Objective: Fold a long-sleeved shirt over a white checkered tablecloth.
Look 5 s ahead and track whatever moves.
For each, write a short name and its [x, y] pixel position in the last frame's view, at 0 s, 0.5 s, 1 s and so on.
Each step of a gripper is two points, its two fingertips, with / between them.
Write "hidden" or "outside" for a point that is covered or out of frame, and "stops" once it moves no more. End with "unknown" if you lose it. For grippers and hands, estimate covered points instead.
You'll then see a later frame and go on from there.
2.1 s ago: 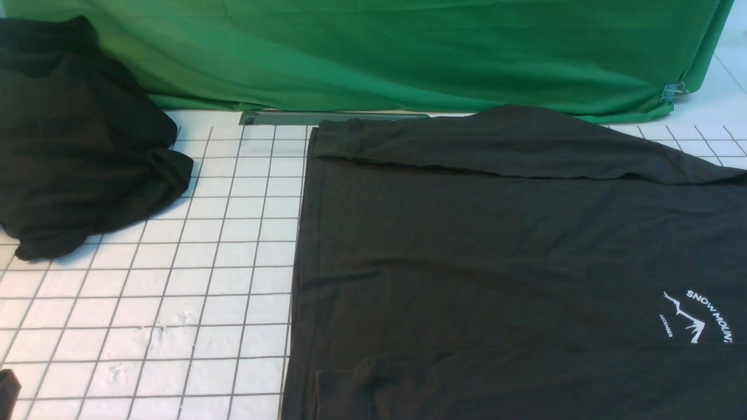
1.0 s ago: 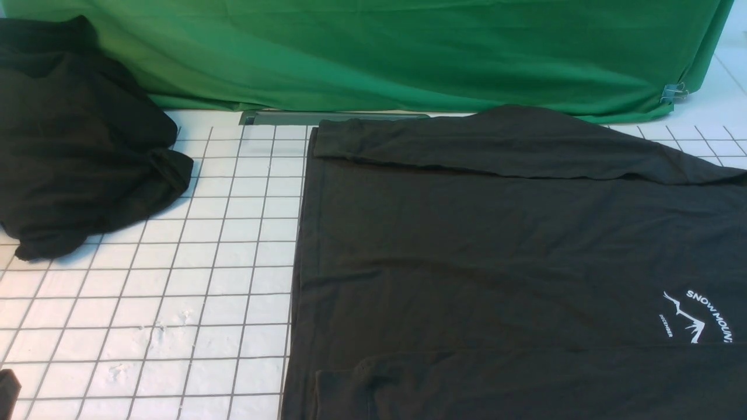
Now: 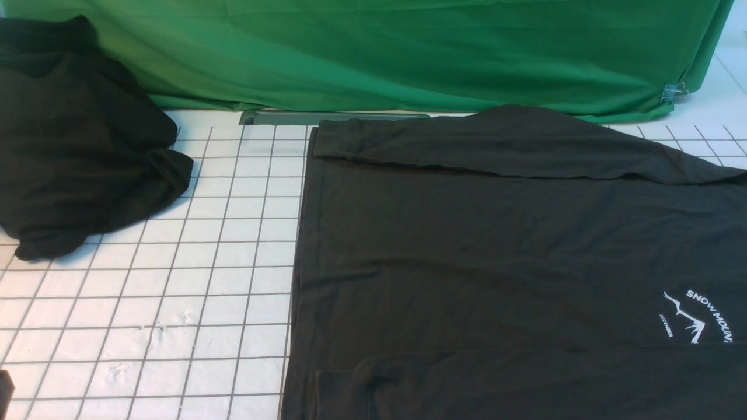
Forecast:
robot's left gripper: [1, 383]/[2, 383] [29, 357]/[29, 357] [49, 353]/[50, 352] [94, 313]/[95, 312] [216, 375]/[233, 374] [249, 373]/[296, 371] [317, 389]/[348, 391] [335, 389]/[342, 389] [349, 222]/[351, 222] [345, 187]/[348, 187] [315, 128]/[342, 114]
robot's right gripper: outside outside outside outside outside outside outside stops

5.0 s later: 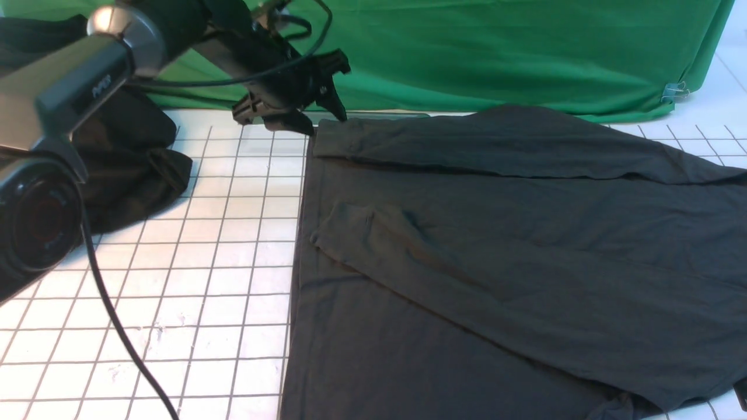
robot's left gripper: [315, 128]/[342, 114] [344, 161]/[360, 144] [346, 160]/[362, 142] [343, 154]/[356, 134] [348, 161]/[356, 148] [359, 91]/[360, 89] [385, 178]/[387, 177] [355, 262]/[358, 262] [336, 244]/[385, 240] [347, 258]/[363, 258] [275, 327]/[282, 328]
robot's right gripper: [746, 393]/outside [745, 392]/outside [743, 389]/outside [743, 386]/outside [742, 385]/outside [743, 387]/outside [743, 388]/outside [742, 383]/outside [741, 380]/outside [740, 372]/outside [742, 380]/outside

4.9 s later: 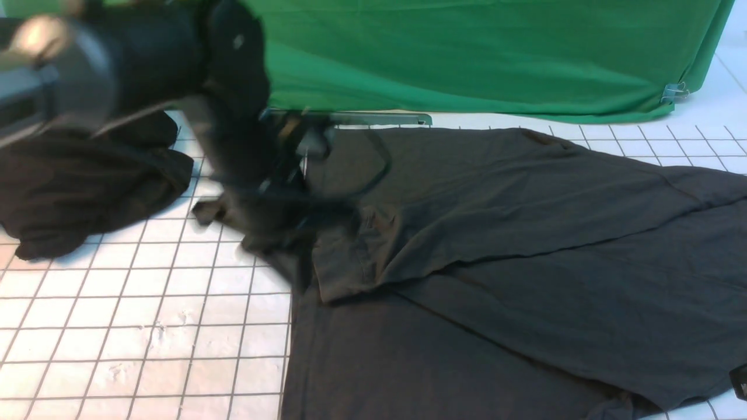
dark long-sleeved shirt with white logo: [519, 278] [519, 278] [519, 278] [516, 280] [510, 284] [510, 284] [510, 284] [502, 291] [492, 313] [491, 306] [492, 281]
robot's left gripper: [297, 287]/[300, 287] outside outside outside [253, 406]/[255, 406] [249, 405]/[250, 405] [250, 404]/[251, 404] [237, 403]/[238, 403] outside [242, 326]/[244, 326] [253, 195]/[254, 195]
robot's right gripper: [742, 380]/outside [741, 377]/outside [740, 369]/outside [740, 369]/outside outside/[699, 405] outside/[654, 400] outside/[634, 399] [648, 419]/[649, 418] outside [678, 369]/[679, 368] [648, 229]/[649, 228]

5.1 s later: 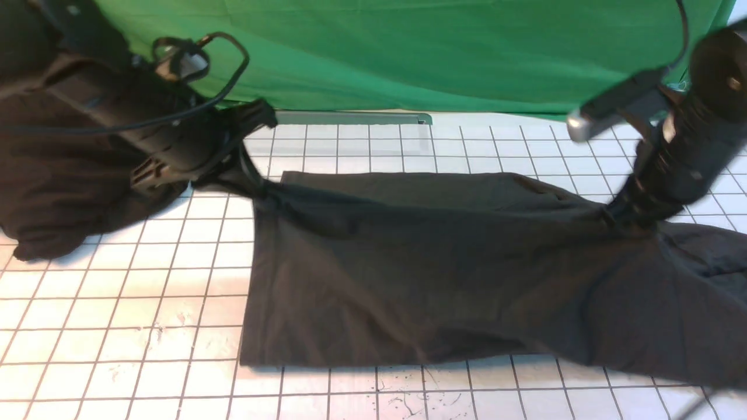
dark long-sleeved shirt with white logo: [493, 278] [492, 255] [491, 252] stops
robot's left gripper: [260, 188]/[261, 188] [275, 159]/[276, 158] [282, 177]/[284, 176] [266, 154]/[295, 138] [259, 123]/[272, 118] [318, 211]/[328, 210] [390, 143]/[420, 147] [415, 177]/[438, 192] [417, 194]/[426, 202] [420, 185]/[421, 185] [416, 154]/[417, 155]
robot's right gripper: [640, 215]/[641, 215] [582, 175]/[583, 175] [564, 175]/[567, 174] [568, 131]/[607, 108] outside outside [740, 223]/outside [735, 216]/outside stops

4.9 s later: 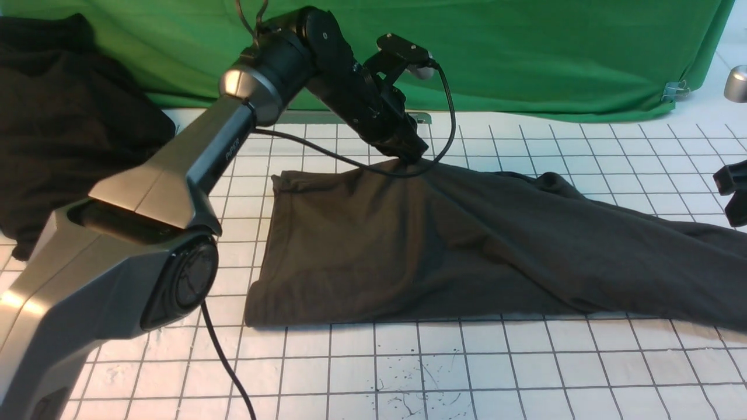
dark long-sleeved shirt with white logo: [490, 249] [490, 251] [490, 251] [490, 251] [491, 250] [496, 249] [497, 251] [497, 251] [497, 251] [497, 251] [519, 248]
robot's left gripper: [416, 154]/[417, 154] [409, 154]/[418, 159] [350, 112]/[383, 124] [349, 114]/[381, 125] [348, 114]/[380, 125] [312, 88]/[347, 98] [306, 97]/[339, 87] [263, 187]/[302, 176] [261, 207]/[300, 197] [261, 206]/[300, 197] [248, 196]/[290, 188]
robot's right gripper: [733, 215]/outside outside outside outside outside outside outside outside outside outside outside

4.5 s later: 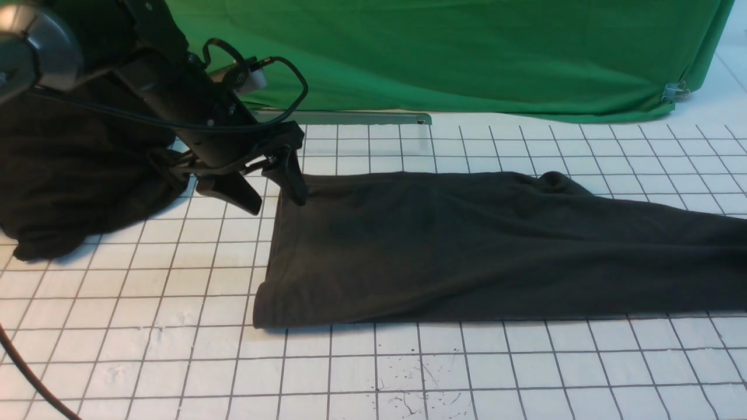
dark long-sleeved shirt with white logo: [497, 251] [519, 248] [542, 246] [505, 252] [479, 254] [479, 254] [479, 254] [482, 258] [489, 268] [495, 288] [499, 314]
robot's left gripper: [261, 206]/[300, 197] [248, 196]/[290, 188] [224, 145]/[268, 142] [225, 152]/[269, 150] [226, 149]/[269, 147] [232, 206]/[276, 200] [299, 298]/[342, 291] [327, 310]/[363, 303] [349, 301]/[350, 301] [305, 391]/[306, 391] [304, 399]/[311, 398]
robot's right gripper: outside outside outside [455, 170]/[458, 170] [341, 214]/[382, 209] [562, 161]/[564, 160] [641, 324]/[682, 317] [606, 317]/[635, 313] [628, 322]/[630, 322] [676, 406]/[677, 406] [659, 418]/[696, 412]

